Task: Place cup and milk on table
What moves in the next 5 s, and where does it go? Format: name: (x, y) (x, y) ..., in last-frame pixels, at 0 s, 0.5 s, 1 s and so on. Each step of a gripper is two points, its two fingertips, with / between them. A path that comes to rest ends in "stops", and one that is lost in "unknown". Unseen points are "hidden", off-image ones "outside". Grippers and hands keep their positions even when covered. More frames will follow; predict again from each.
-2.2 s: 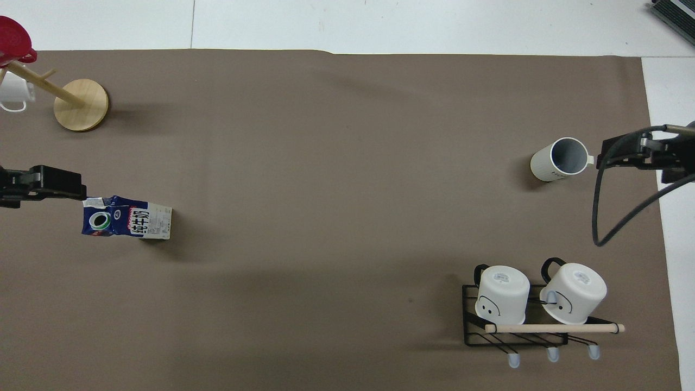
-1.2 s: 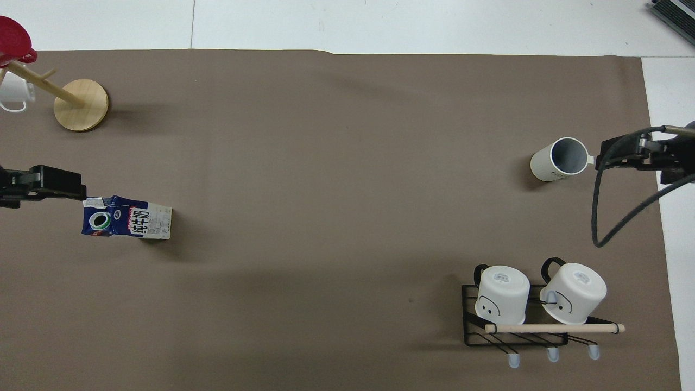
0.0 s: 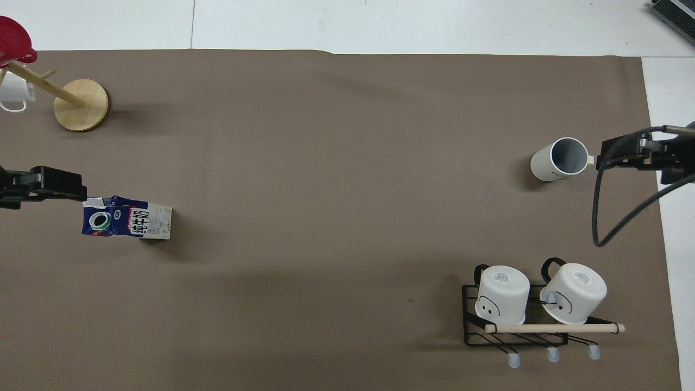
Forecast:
white cup with grey interior: (560, 160) (560, 160) (560, 160) (560, 160) (560, 160) (560, 160) (560, 160) (560, 160) (561, 160) (563, 156) (566, 142)
robot's left gripper: (79, 192)/(15, 200) (77, 192)/(14, 200) (78, 192)/(14, 200) (78, 193)/(14, 201) (77, 206)/(13, 215) stops
robot's right gripper: (664, 176)/(603, 163) (665, 176)/(604, 163) (664, 174)/(603, 162) (669, 167)/(609, 153) (643, 133)/(590, 122) (618, 130)/(573, 122) (586, 139)/(546, 133) (575, 154)/(536, 148) (553, 159)/(541, 157) (548, 157)/(547, 157) (557, 138)/(555, 138)

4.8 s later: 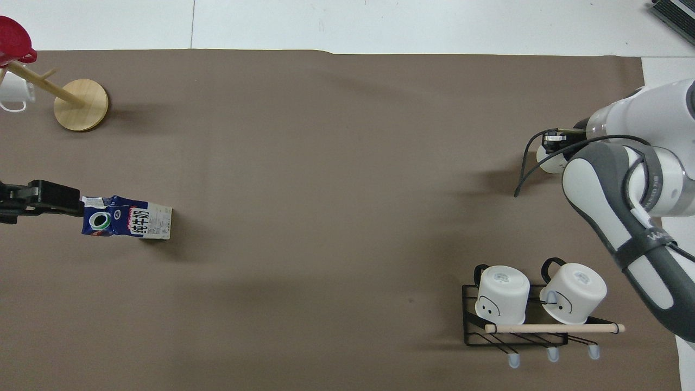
white cup with grey interior: (566, 152) (545, 142) (451, 172) hidden hidden hidden hidden (337, 224) stops
blue and white milk carton: (127, 218) (127, 218) (127, 218) (127, 218) (127, 218) (127, 218) (127, 218) (124, 215) (170, 211) (231, 219) (260, 223)
robot's left gripper: (76, 208)/(12, 215) (75, 209)/(11, 215) (86, 222)/(26, 227) (117, 220)/(65, 223) (132, 220)/(84, 223) (124, 214)/(79, 216) (120, 212)/(91, 213) (116, 212)/(96, 212) (141, 198)/(121, 201) (237, 214)/(217, 218) (263, 216)/(244, 219)
robot's right gripper: (552, 148)/(550, 148) (535, 133)/(533, 133) (431, 165)/(429, 165) (354, 206)/(352, 206) (323, 217)/(321, 217) (322, 222)/(320, 222) (328, 221)/(314, 220) (357, 200)/(312, 192) (500, 162)/(450, 140) (629, 167)/(571, 150) (636, 191)/(575, 177)

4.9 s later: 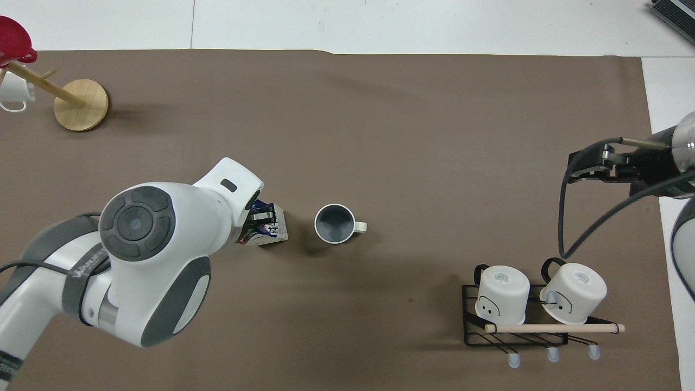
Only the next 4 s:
robot's left gripper: (259, 217)/(240, 220) (273, 213)/(236, 219) (242, 200)/(189, 208) (155, 187)/(97, 191) (97, 189)/(35, 192) (90, 202)/(27, 205) (87, 208)/(24, 210) (75, 209)/(11, 211) (78, 210)/(14, 212)
robot's right gripper: (633, 190)/(572, 176) (643, 186)/(580, 176) (644, 185)/(581, 177) stops

